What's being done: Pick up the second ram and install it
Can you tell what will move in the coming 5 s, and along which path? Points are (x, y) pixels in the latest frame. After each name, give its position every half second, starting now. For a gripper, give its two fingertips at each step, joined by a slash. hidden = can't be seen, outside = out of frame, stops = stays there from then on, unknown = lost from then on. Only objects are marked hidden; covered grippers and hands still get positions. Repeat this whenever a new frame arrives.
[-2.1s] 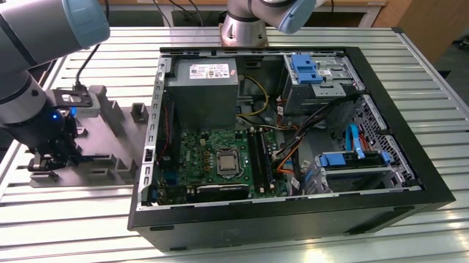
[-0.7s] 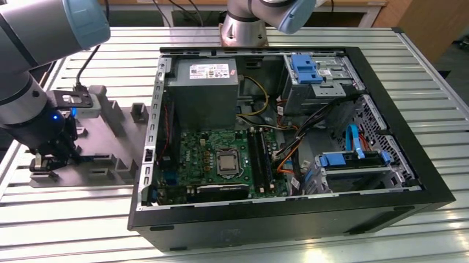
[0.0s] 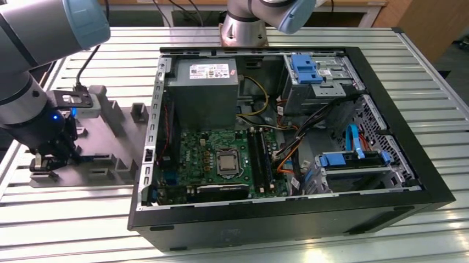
RAM stick: (76, 159) (76, 159) (76, 159) (76, 159) (75, 158) (72, 156) (70, 154) (69, 153) (69, 153) (67, 152) (66, 150)
gripper: (77, 161)/(75, 165) (76, 162)/(76, 164) (76, 162)/(76, 164) (76, 162)/(76, 164) (76, 161)/(75, 163) (73, 159)/(72, 161) (70, 156)/(70, 158) (70, 156)/(69, 158) (70, 156)/(69, 158) (69, 155)/(69, 157) (67, 153)/(66, 155)

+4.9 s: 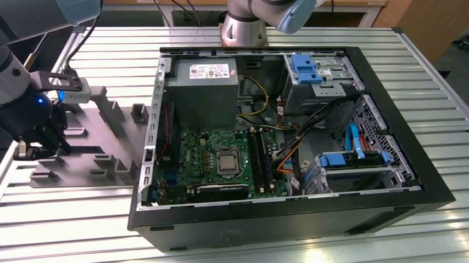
RAM stick: (66, 150) (65, 149) (65, 149) (64, 148) (64, 148) (63, 147) (62, 145) (60, 144) (59, 143) stops
gripper: (67, 153)/(67, 155) (67, 153)/(66, 155) (67, 153)/(66, 155) (67, 153)/(66, 155) (65, 151)/(64, 153) (64, 150)/(63, 152) (62, 148)/(61, 150) (61, 147)/(60, 149) (60, 146)/(59, 148) stops

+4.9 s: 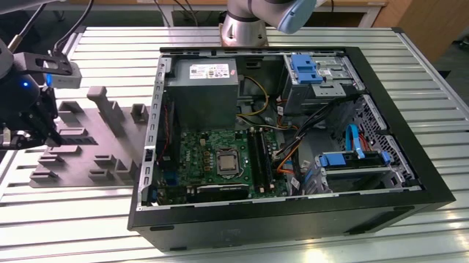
RAM stick: (57, 141) (56, 140) (55, 139) (54, 137) (53, 136) (52, 135) (50, 134) (49, 133) (48, 131) stops
gripper: (58, 144)/(57, 146) (57, 143)/(56, 145) (56, 142)/(55, 144) (55, 141)/(54, 143) (54, 140)/(53, 142) (53, 139)/(52, 141) (52, 138)/(51, 140) (50, 137)/(49, 139) (49, 135)/(48, 137) (48, 134)/(47, 136) (46, 133)/(45, 135)

